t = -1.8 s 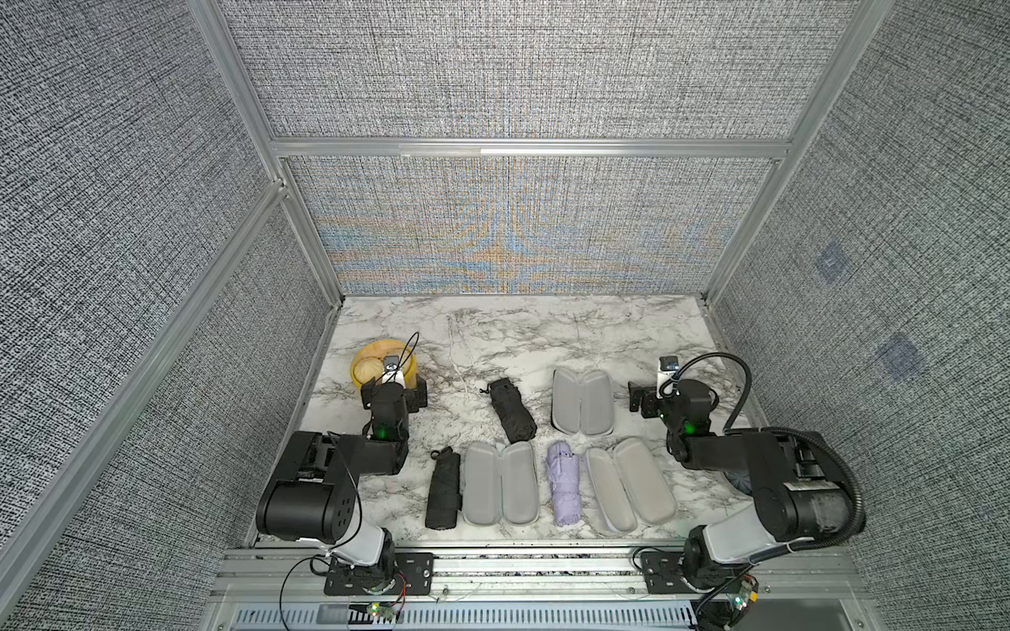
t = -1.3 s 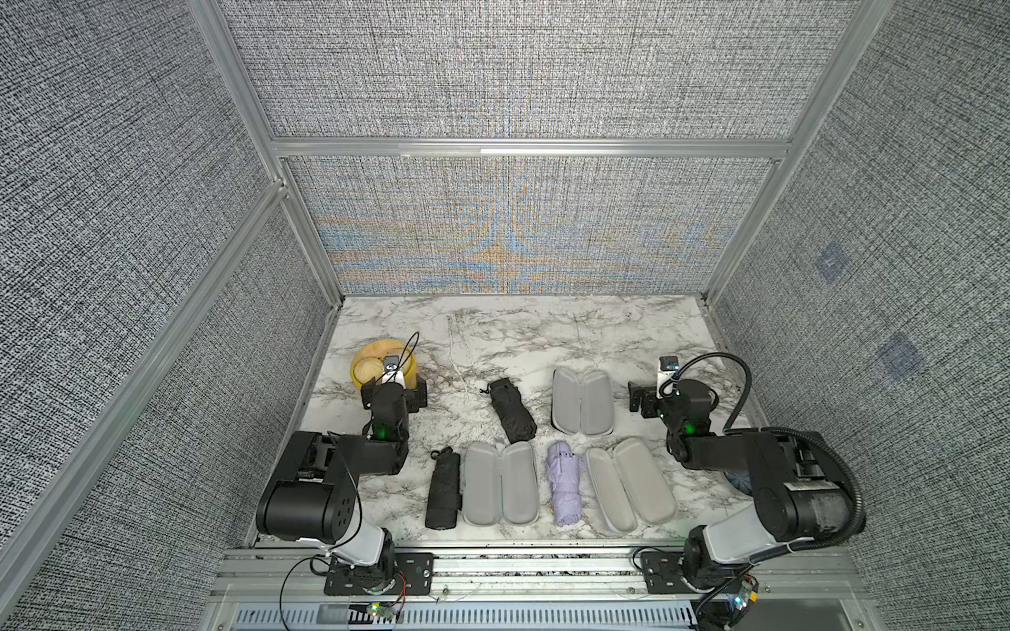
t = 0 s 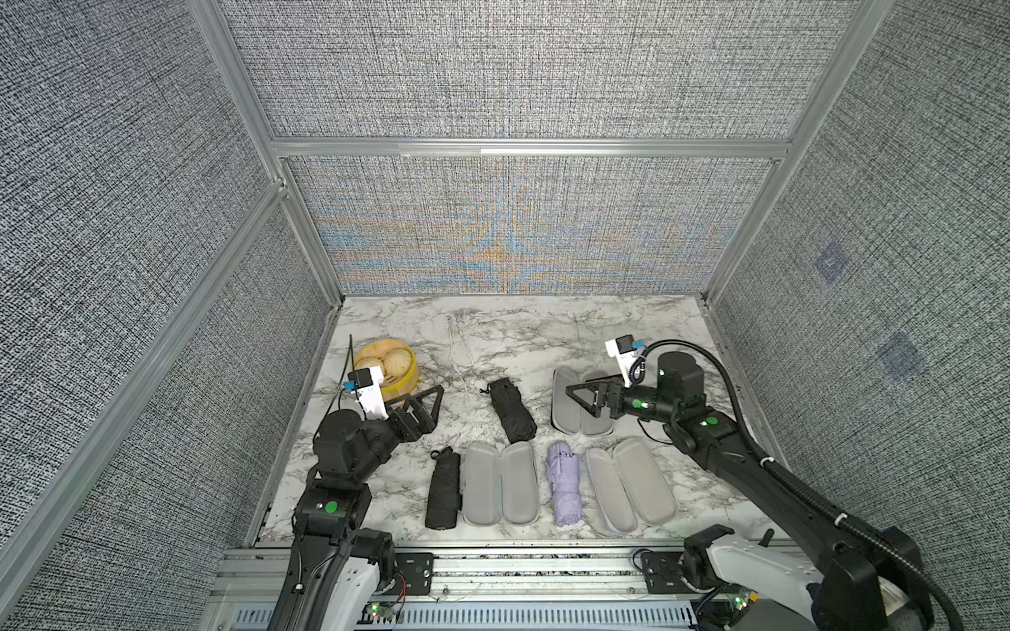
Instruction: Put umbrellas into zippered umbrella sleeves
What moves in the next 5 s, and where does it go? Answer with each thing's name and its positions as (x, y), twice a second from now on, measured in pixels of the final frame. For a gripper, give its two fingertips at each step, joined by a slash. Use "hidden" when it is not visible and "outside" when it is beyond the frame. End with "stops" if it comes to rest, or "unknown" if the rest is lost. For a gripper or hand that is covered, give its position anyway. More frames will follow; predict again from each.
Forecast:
black folded umbrella: (443, 489) (443, 489) (443, 489) (443, 489) (443, 485) (461, 487) (483, 490) (482, 489) (477, 487) stops
robot's left gripper: (411, 393)/(441, 386) (418, 465)/(449, 457) (425, 483)/(456, 478) (428, 490)/(459, 486) (431, 489)/(452, 486) (451, 478)/(469, 479) (478, 486)/(496, 489) (472, 482)/(490, 484) (467, 482)/(486, 484) (461, 474)/(495, 479) (459, 473)/(489, 474)
robot's right gripper: (569, 388)/(587, 383) (549, 408)/(573, 395) (551, 413)/(575, 400) (551, 414)/(576, 400) (553, 414)/(578, 401) (553, 415)/(578, 403) (554, 416)/(579, 404) (553, 418)/(579, 406) (552, 419)/(578, 408) (548, 421)/(573, 410) (544, 446)/(558, 438)

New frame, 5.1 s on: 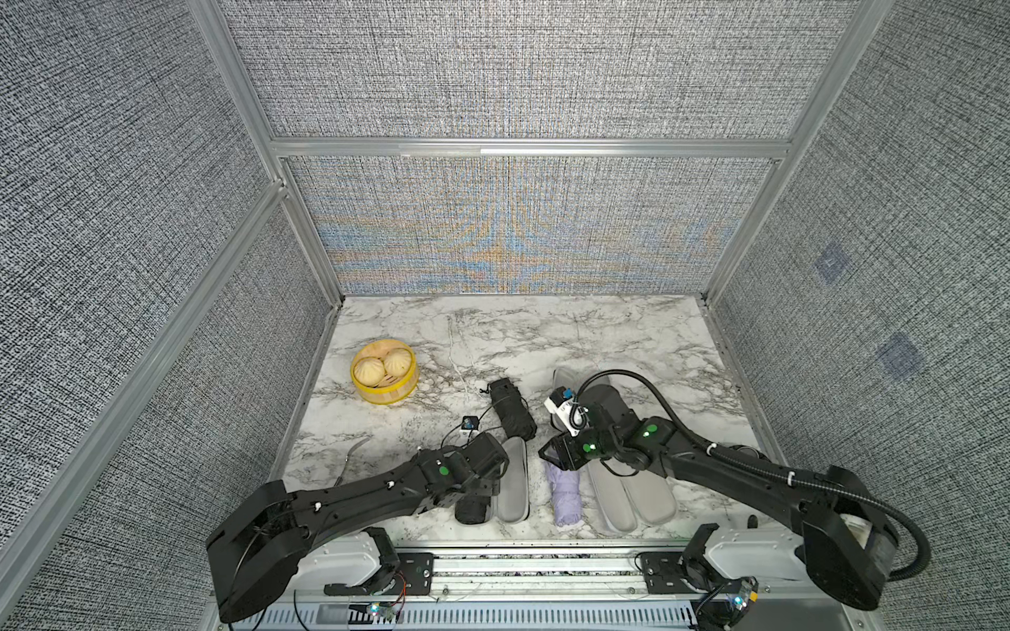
black zippered sleeve with grey lining: (492, 481) (490, 480) (485, 480) (482, 480) (491, 481) (491, 481) (483, 481) (478, 482) stops
robot's left gripper: (462, 470)/(495, 471) (445, 473)/(473, 472) (460, 470)/(482, 468) (458, 471)/(482, 469) (444, 471)/(475, 469) (437, 474)/(459, 471) (443, 467)/(465, 462) (437, 464)/(462, 457) (450, 470)/(471, 463) (460, 467)/(477, 462) (462, 464)/(473, 461)
robot's right gripper: (540, 453)/(553, 445) (543, 464)/(549, 460) (520, 467)/(526, 463) (498, 464)/(504, 459) (509, 451)/(518, 445) (530, 461)/(534, 459) (497, 465)/(503, 461) (481, 471)/(487, 466) (473, 474)/(480, 469) (479, 468)/(490, 460) (480, 485)/(498, 476)

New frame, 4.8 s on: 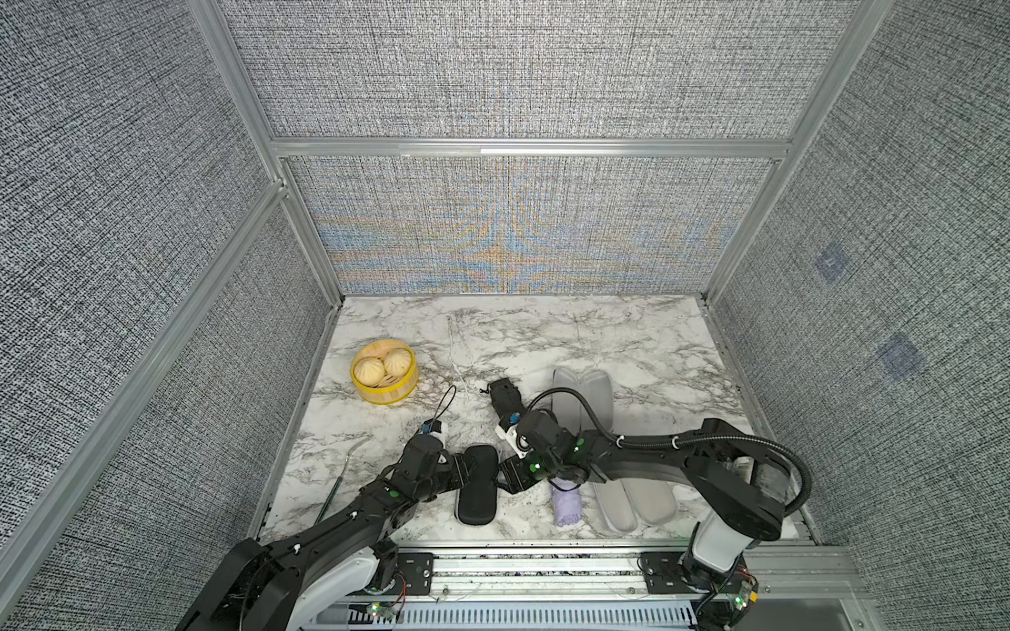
black zippered sleeve with grey lining: (477, 484) (468, 478) (468, 471) (467, 467) (466, 467) (468, 469) (474, 472) (476, 474) (480, 476) (486, 477) (495, 473)
robot's left gripper: (462, 467)/(475, 463) (460, 458)/(470, 456) (462, 452)/(471, 450) (461, 448)/(469, 446) (459, 447)/(466, 445) (450, 459)/(474, 452) (464, 461)/(486, 457) (468, 458)/(480, 457) (469, 459)/(478, 458) (479, 457)/(486, 458) (488, 460)/(493, 460)
robot's right gripper: (493, 482)/(511, 472) (468, 483)/(485, 476) (473, 468)/(487, 466) (473, 460)/(482, 460) (473, 457)/(477, 457) (475, 457)/(478, 457) (482, 463)/(484, 462) (479, 463)/(481, 462) (480, 464)/(484, 463) (489, 465)/(498, 459) (506, 461)/(518, 452)

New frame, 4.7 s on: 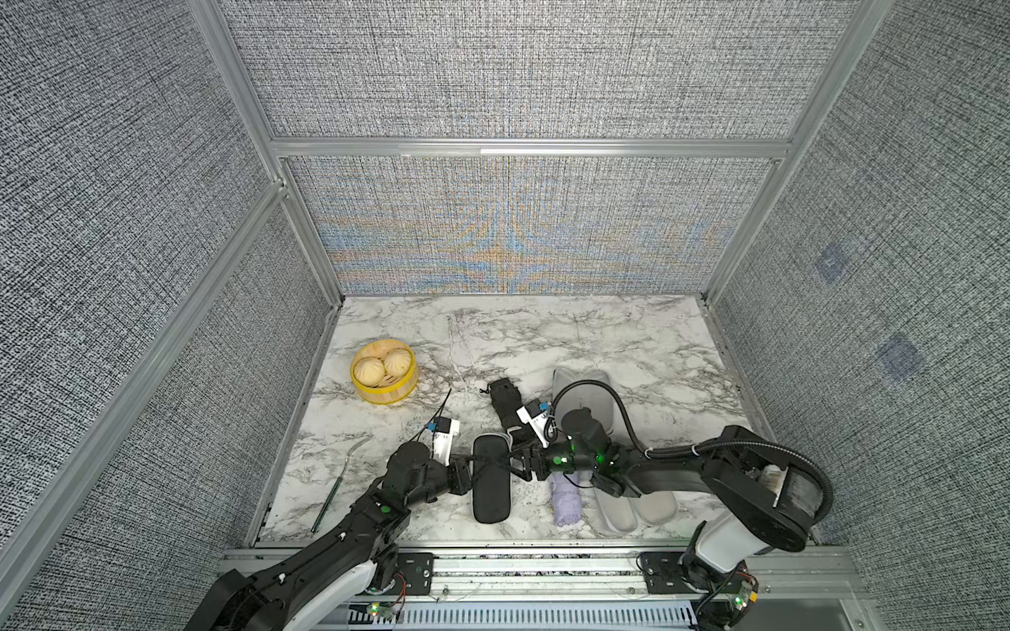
black zippered sleeve with grey lining: (491, 478) (498, 469) (510, 448) (507, 445) (504, 444) (506, 446) (508, 450) (509, 446) (509, 445) (496, 440) (483, 437)
robot's left gripper: (484, 459)/(490, 460) (490, 450)/(496, 451) (504, 427)/(509, 429) (502, 423)/(507, 425) (497, 424)/(502, 425) (499, 425)/(504, 426) (504, 430)/(509, 431) (503, 429)/(508, 429) (504, 424)/(509, 424) (489, 423)/(494, 422) (471, 418)/(477, 416)
robot's right gripper: (497, 462)/(508, 454) (517, 458)/(528, 446) (544, 456)/(556, 434) (531, 502)/(534, 476) (520, 481)/(521, 475) (527, 471)/(527, 470) (534, 441)/(535, 441) (534, 442)/(534, 441) (529, 480)/(529, 479) (508, 494)/(508, 493) (497, 479)/(497, 479)

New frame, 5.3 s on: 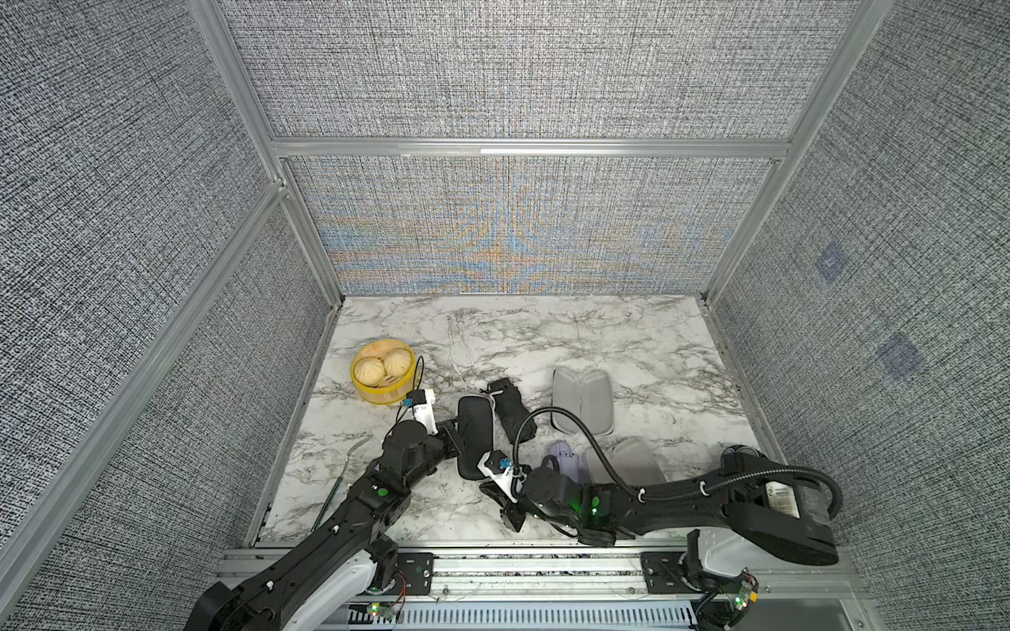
robot's right gripper: (483, 486)/(483, 485) (487, 493)/(500, 470) (478, 476)/(483, 469) (482, 477)/(484, 474) (482, 477)/(484, 474) (477, 486)/(478, 484) (482, 485)/(488, 477) (481, 489)/(488, 478) (478, 478)/(483, 470) (481, 476)/(482, 476) (476, 484)/(476, 483)

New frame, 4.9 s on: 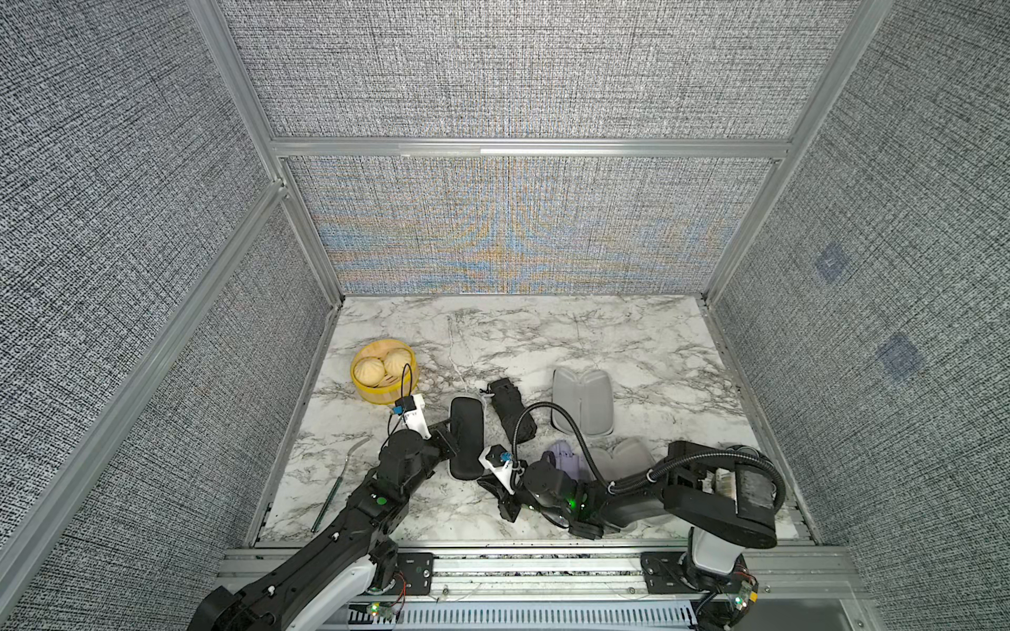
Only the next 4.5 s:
robot's left gripper: (457, 418)/(461, 416) (456, 417)/(460, 415) (456, 412)/(461, 410) (452, 410)/(456, 408) (438, 427)/(443, 424) (437, 440)/(443, 436) (426, 456)/(453, 439) (406, 449)/(442, 432) (435, 443)/(455, 436) (439, 440)/(453, 434)
robot's right gripper: (478, 481)/(478, 480) (473, 483)/(474, 483) (466, 485)/(466, 485) (452, 477)/(452, 476) (460, 482)/(460, 482) (467, 488)/(468, 488) (494, 470)/(494, 470) (507, 461)/(507, 461) (506, 467)/(506, 467) (503, 477)/(504, 476)

